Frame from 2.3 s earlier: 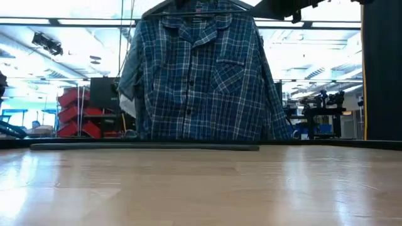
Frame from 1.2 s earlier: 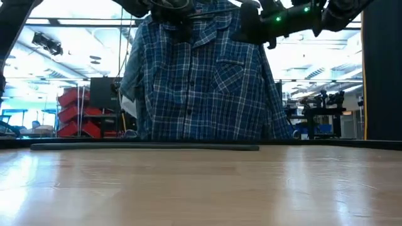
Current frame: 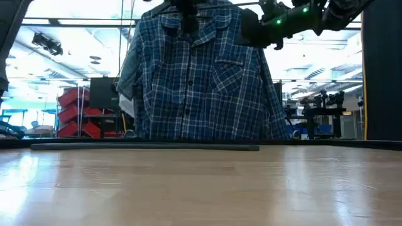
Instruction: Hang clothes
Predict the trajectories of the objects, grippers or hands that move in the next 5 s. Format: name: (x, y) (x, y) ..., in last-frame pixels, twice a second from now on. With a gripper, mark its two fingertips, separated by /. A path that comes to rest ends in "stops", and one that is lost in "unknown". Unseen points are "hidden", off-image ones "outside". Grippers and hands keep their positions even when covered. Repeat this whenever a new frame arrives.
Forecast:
gray hanger: (204, 1) (173, 1) (173, 8) (151, 56) (130, 103) (113, 142) stops
gray hanger: (144, 147) (144, 147) (144, 147) (140, 147) (135, 147) (131, 148) stops
left gripper: (187, 34)/(193, 34) (171, 21)/(176, 21) (158, 24)/(163, 24) (137, 62)/(142, 62) (115, 100)/(121, 100) (98, 131)/(104, 131) outside (153, 7)/(158, 5) (156, 23)/(165, 17) (156, 22)/(165, 16) (152, 21)/(160, 14)
right gripper: (234, 43)/(240, 39) (245, 34)/(249, 30) (261, 24)/(266, 21) (265, 16)/(270, 15) (268, 8)/(274, 8) (270, 3)/(276, 3) (262, 4)/(267, 5) (249, 4)/(254, 2) (243, 8)/(248, 5) (251, 1)/(256, 0) outside

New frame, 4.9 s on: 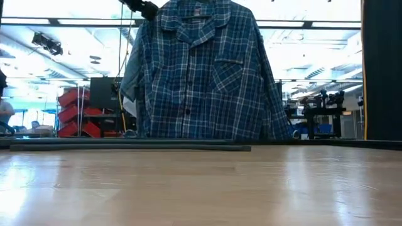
blue plaid shirt: (206, 78) (205, 78) (205, 78) (205, 78) (205, 78) (205, 78) (206, 77) (212, 74) (217, 73) (220, 72) (233, 62)
left gripper: (153, 21)/(161, 15) (147, 19)/(155, 9) (150, 14)/(158, 5) (153, 9)/(159, 3) (155, 13)/(160, 6) (153, 14)/(158, 9) (153, 14)/(158, 8) (152, 15)/(157, 9) (158, 15)/(161, 10) (161, 14)/(163, 11) outside
right gripper: outside (247, 11)/(252, 8) (249, 4)/(254, 3) (251, 7)/(257, 6) (240, 14)/(244, 9) (234, 8)/(238, 4) (236, 6)/(239, 3) (244, 2)/(248, 1) outside outside outside

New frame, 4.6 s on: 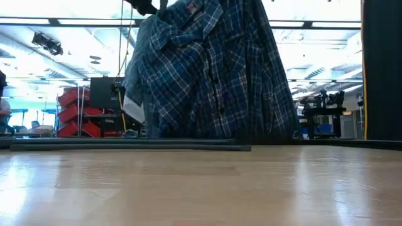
gray hanger: (195, 4) hidden hidden hidden hidden hidden hidden hidden (188, 29) (200, 54) (193, 44)
blue plaid shirt: (221, 72) (236, 60) (264, 56) (267, 56) (267, 60) (267, 63) (270, 68) (248, 78) (225, 94) (231, 107) (225, 100)
left gripper: (158, 14)/(160, 11) outside outside outside outside outside outside outside (172, 18)/(176, 15) (191, 44)/(195, 42) (191, 33)/(194, 30)
right gripper: outside outside outside outside outside outside outside outside outside (238, 22)/(249, 26) (249, 53)/(262, 56)

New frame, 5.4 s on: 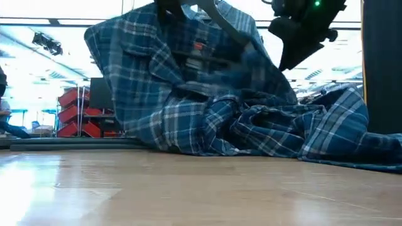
gray hanger: (187, 36) (181, 26) (198, 26) (192, 30) (189, 15) (185, 6) hidden hidden hidden hidden hidden
blue plaid shirt: (220, 95) (214, 92) (223, 92) (220, 93) (223, 87) (225, 83) (228, 84) (232, 84) stops
left gripper: (182, 21)/(186, 19) (170, 8)/(175, 6) (191, 8)/(195, 6) (183, 15)/(188, 13) (188, 2)/(192, 1) outside outside outside outside outside outside
right gripper: (280, 71)/(289, 70) (279, 58)/(287, 58) (253, 21)/(260, 22) (267, 49)/(272, 49) (284, 49)/(288, 48) (286, 50)/(290, 50) outside outside outside outside outside

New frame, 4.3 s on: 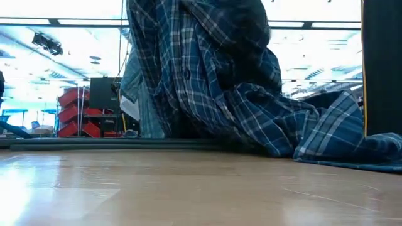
gray hanger: hidden hidden hidden hidden hidden hidden hidden hidden (126, 62) (115, 101) (108, 121)
blue plaid shirt: (235, 85) (234, 85) (233, 85) (232, 87) (232, 90) (230, 97) (249, 97) (282, 90) (289, 89) (296, 87) (298, 87)
left gripper: outside outside outside outside outside outside outside outside (141, 59)/(145, 55) (123, 104)/(128, 99) (111, 118)/(118, 113)
right gripper: outside outside outside outside (232, 4)/(236, 7) (224, 8)/(228, 11) (220, 10)/(224, 14) outside outside outside outside

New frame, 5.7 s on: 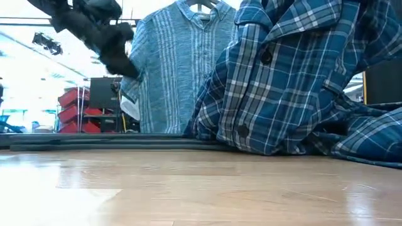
blue plaid shirt: (298, 87) (296, 84) (303, 80) (320, 76) (313, 80) (281, 89) (276, 99) (279, 110) (282, 120) stops
left gripper: (136, 79)/(141, 74) (181, 87)/(184, 82) (236, 82)/(239, 74) outside outside (180, 28)/(185, 23) (174, 31)/(180, 27) (168, 34)/(174, 32) (161, 38)/(168, 37) (156, 13)/(159, 9) (162, 23)/(166, 21)
right gripper: outside outside outside outside outside outside outside outside (305, 83)/(320, 84) (267, 35)/(279, 46) (237, 3)/(247, 10)

